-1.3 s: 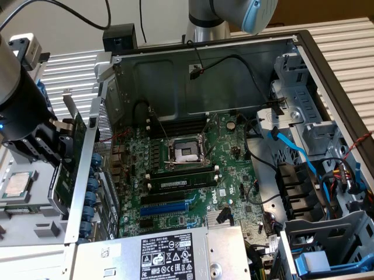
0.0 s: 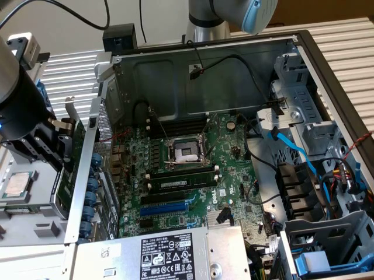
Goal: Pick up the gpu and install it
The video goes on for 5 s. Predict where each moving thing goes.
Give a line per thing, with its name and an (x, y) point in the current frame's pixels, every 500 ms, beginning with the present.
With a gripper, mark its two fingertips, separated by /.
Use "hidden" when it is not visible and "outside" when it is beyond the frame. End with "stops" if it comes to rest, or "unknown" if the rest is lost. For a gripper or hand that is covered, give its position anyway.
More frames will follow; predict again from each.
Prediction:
green graphics card: (69, 164) (69, 164) (69, 163) (68, 162) (68, 160) (67, 159) (67, 157) (66, 156) (65, 154) (64, 151) (63, 148)
black two-finger gripper: (60, 171)/(70, 170) (60, 171)/(70, 170) (59, 170)/(69, 169) (59, 168)/(69, 167) (58, 167)/(68, 166) (57, 165)/(68, 164) (57, 163)/(67, 162) (56, 162)/(66, 160) (55, 160)/(65, 159) (53, 156)/(64, 155) (52, 152)/(62, 151)

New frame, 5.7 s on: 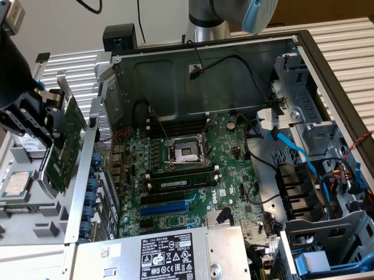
green graphics card: (61, 143) (59, 138) (56, 131) (52, 121) (48, 111) (45, 100) (42, 89) (47, 82) (51, 75) (56, 68) (61, 60)
black two-finger gripper: (49, 147)/(60, 146) (46, 142)/(57, 141) (42, 133)/(54, 132) (38, 123)/(49, 122) (33, 111)/(44, 111) (30, 99)/(41, 98) (26, 86)/(39, 85) (32, 78)/(44, 77) (37, 69)/(50, 68) (42, 61)/(55, 60) (49, 52)/(61, 51)

